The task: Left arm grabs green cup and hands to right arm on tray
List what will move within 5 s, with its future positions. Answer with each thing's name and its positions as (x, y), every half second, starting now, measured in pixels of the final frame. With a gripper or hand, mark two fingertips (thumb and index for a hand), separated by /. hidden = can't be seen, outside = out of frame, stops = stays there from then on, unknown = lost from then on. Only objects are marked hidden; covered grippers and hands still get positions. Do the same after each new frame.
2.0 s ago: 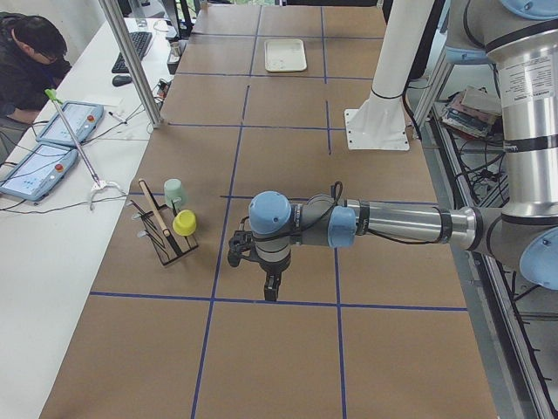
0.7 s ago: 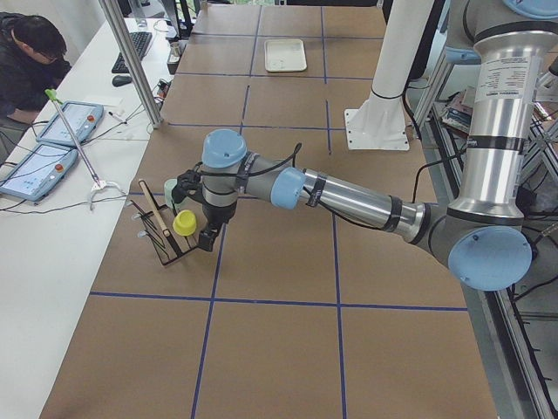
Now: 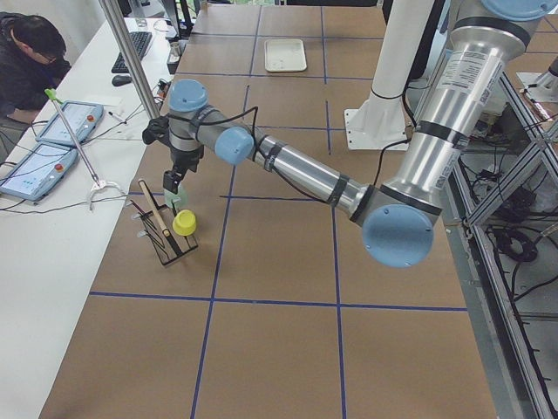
pale green cup: (175, 193) (175, 193) (175, 193) (175, 193) (175, 193) (173, 182) (171, 168) (182, 152) (202, 135) (223, 118) (254, 100)
robot's left gripper: (171, 189)/(188, 170) (153, 183)/(171, 169) (162, 188)/(178, 174) (165, 195)/(180, 181) (167, 198)/(181, 184) (167, 192)/(177, 182) (162, 171)/(173, 160) (181, 151)/(187, 137) (203, 140)/(205, 125) (227, 126)/(226, 110) (263, 104)/(261, 88)
robot's right gripper: (282, 8)/(280, 1) (282, 8)/(280, 1) (282, 8)/(280, 1) (282, 8)/(280, 1) (282, 8)/(280, 1) (282, 8)/(280, 1) (282, 8)/(280, 1) (281, 9)/(280, 3) (271, 7)/(270, 3) (263, 16)/(265, 15) (271, 30)/(272, 34)

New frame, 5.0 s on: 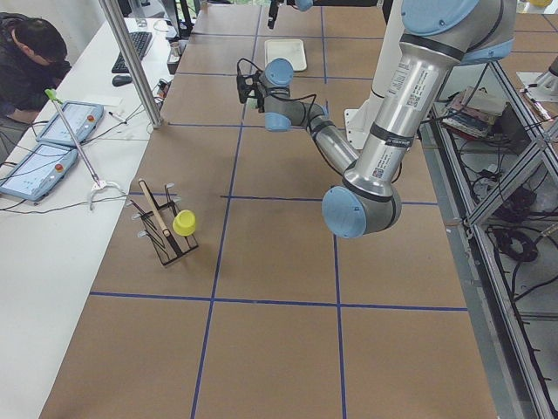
pale green cup: (255, 99) (277, 78) (297, 58) (301, 57) stops
robot's left gripper: (265, 103)/(262, 87) (292, 83)/(288, 67) (304, 66)/(300, 50) stops
robot's right gripper: (271, 31)/(272, 34) (283, 29)/(283, 39) (292, 25)/(291, 43) (298, 21)/(297, 42) (302, 28)/(303, 47) (304, 32)/(305, 52) (302, 35)/(303, 54) (299, 35)/(301, 55) (298, 39)/(299, 55) (297, 45)/(298, 56) (299, 51)/(299, 56)

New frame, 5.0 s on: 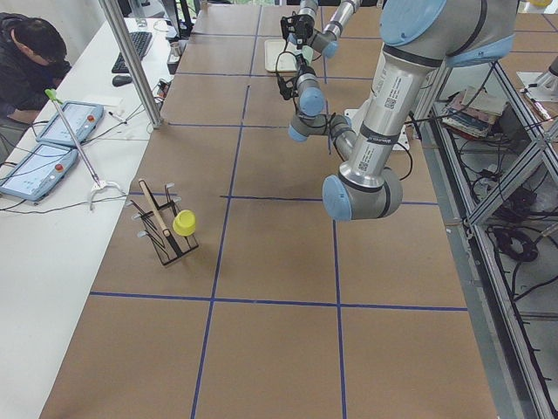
pale green cup: (303, 58) (303, 58) (303, 58) (302, 59) (296, 63) (274, 70) (272, 55) (270, 41) (274, 44) (277, 46) (281, 49)
robot's left gripper: (304, 68)/(299, 54) (304, 68)/(299, 54) (304, 72)/(297, 52) (289, 76)/(282, 55) (252, 99)/(245, 77) (228, 134)/(223, 111) (217, 180)/(219, 157) (205, 227)/(217, 203) (225, 272)/(238, 244) (232, 280)/(244, 252) (232, 280)/(244, 252)
robot's right gripper: (299, 51)/(300, 56) (300, 52)/(300, 54) (301, 52)/(301, 53) (301, 52)/(301, 53) (294, 58)/(294, 58) (273, 67)/(273, 68) (265, 65)/(266, 65) (270, 44)/(270, 43) (279, 36)/(279, 36) (281, 43)/(281, 42) (280, 52)/(280, 51)

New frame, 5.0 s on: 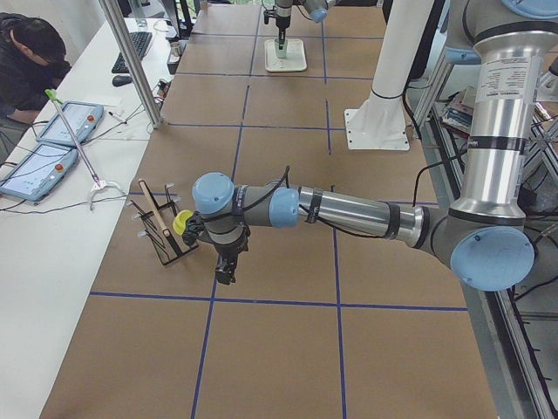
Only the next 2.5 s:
person's right-side hand: outside outside outside (59, 80)/(65, 79) (36, 71)/(41, 73) (10, 59)/(14, 66)
robot's left gripper: (232, 280)/(244, 252) (231, 278)/(244, 250) (238, 285)/(250, 256) (260, 306)/(267, 275) (272, 318)/(277, 285) (272, 317)/(277, 284)
robot's right gripper: (280, 52)/(280, 51) (280, 48)/(279, 41) (281, 19)/(277, 10) (290, 9)/(287, 1) (295, 9)/(292, 2) (295, 9)/(292, 2)

